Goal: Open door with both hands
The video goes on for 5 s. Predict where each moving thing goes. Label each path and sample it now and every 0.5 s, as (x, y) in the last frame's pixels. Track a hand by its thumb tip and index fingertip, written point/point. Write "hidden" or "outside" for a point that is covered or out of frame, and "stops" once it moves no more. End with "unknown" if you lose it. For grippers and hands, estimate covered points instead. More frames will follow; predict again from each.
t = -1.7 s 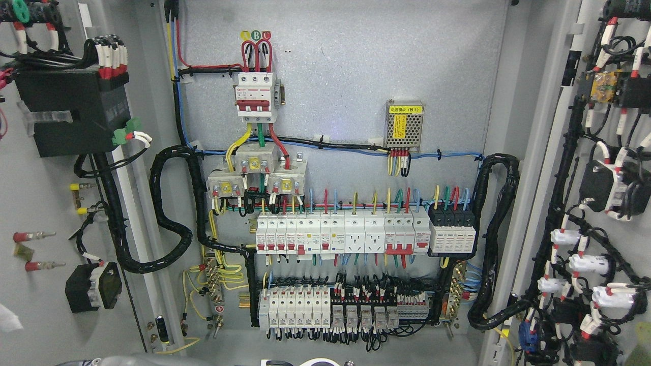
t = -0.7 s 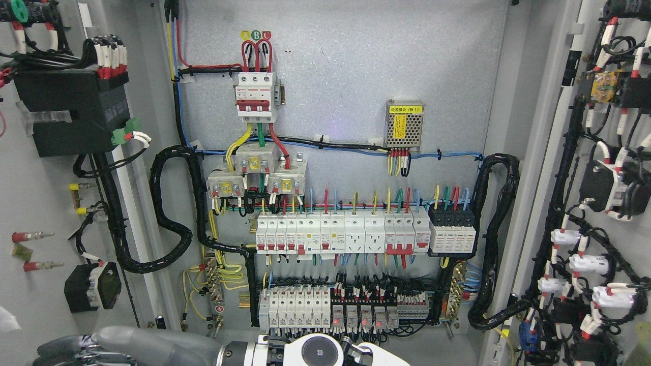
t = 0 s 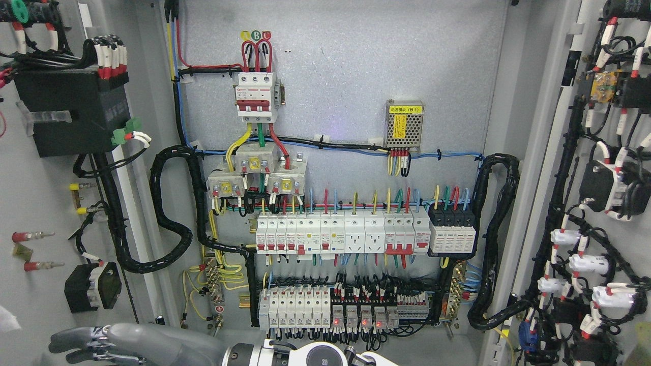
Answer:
right robot hand: (51, 341)/(67, 358) (79, 322)/(92, 339) (129, 322)/(137, 337) (210, 337)/(216, 349) (283, 356)/(289, 365) outside outside outside outside outside outside

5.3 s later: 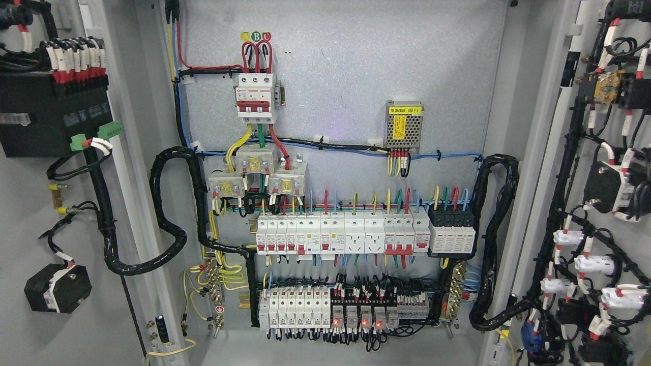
left robot hand: outside outside outside outside (5, 359)/(22, 359) (3, 359)/(21, 359) (2, 353)/(18, 356) (4, 345)/(21, 350) outside outside outside

